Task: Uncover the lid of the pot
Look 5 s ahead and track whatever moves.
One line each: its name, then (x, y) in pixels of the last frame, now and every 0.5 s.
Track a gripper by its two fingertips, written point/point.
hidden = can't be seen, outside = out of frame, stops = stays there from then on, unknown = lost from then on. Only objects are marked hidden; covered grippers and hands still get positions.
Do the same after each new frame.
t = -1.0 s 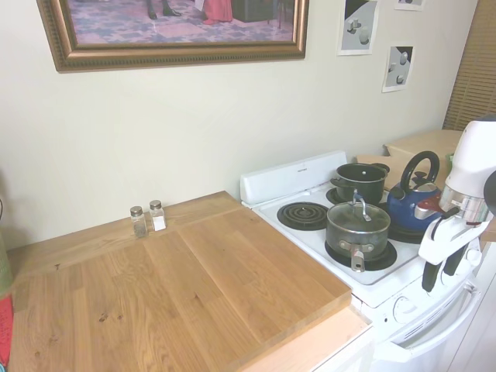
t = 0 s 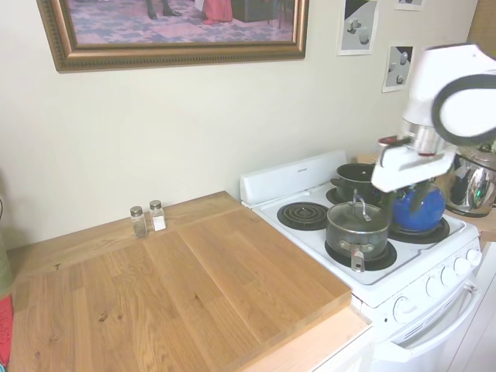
glass pot lid: (358, 216) (358, 216) (358, 216) (358, 216) (357, 216) (356, 213) (356, 193) (324, 226) (304, 258) (303, 271) (298, 286)
robot gripper: (384, 218)/(415, 209) (361, 207)/(389, 202) (351, 206)/(374, 204) (353, 209)/(366, 206) (356, 209)/(362, 207) (354, 205)/(360, 203) (353, 182)/(360, 181) (322, 215)/(330, 211) (302, 245)/(310, 239) (301, 258)/(309, 254) (300, 274)/(308, 269)

